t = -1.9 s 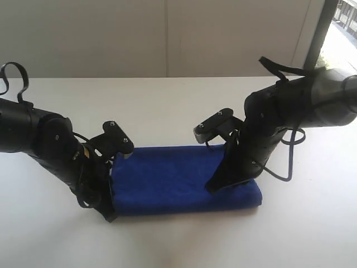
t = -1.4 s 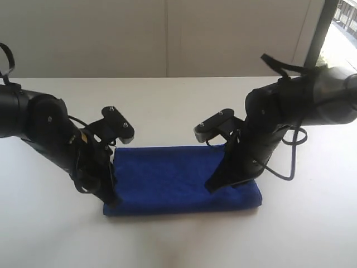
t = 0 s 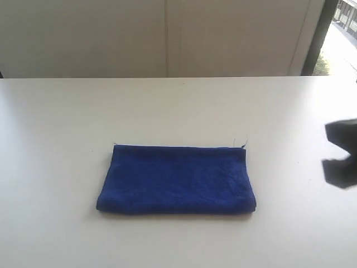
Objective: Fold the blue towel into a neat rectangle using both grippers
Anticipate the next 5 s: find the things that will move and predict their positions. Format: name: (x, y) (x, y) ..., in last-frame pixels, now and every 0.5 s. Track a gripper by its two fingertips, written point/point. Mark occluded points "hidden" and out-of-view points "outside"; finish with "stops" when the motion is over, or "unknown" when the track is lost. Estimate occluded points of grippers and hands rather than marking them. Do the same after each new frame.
robot's right gripper: (331, 134)/(331, 134) (317, 218)/(317, 217) (311, 221)/(311, 221) stops

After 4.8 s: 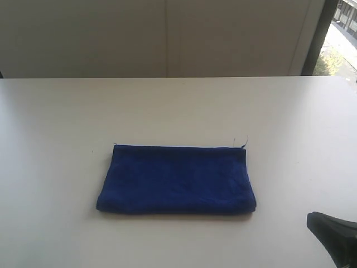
robot's right gripper: (311, 221)/(311, 221) (311, 221)/(311, 221) outside outside outside outside outside outside outside stops

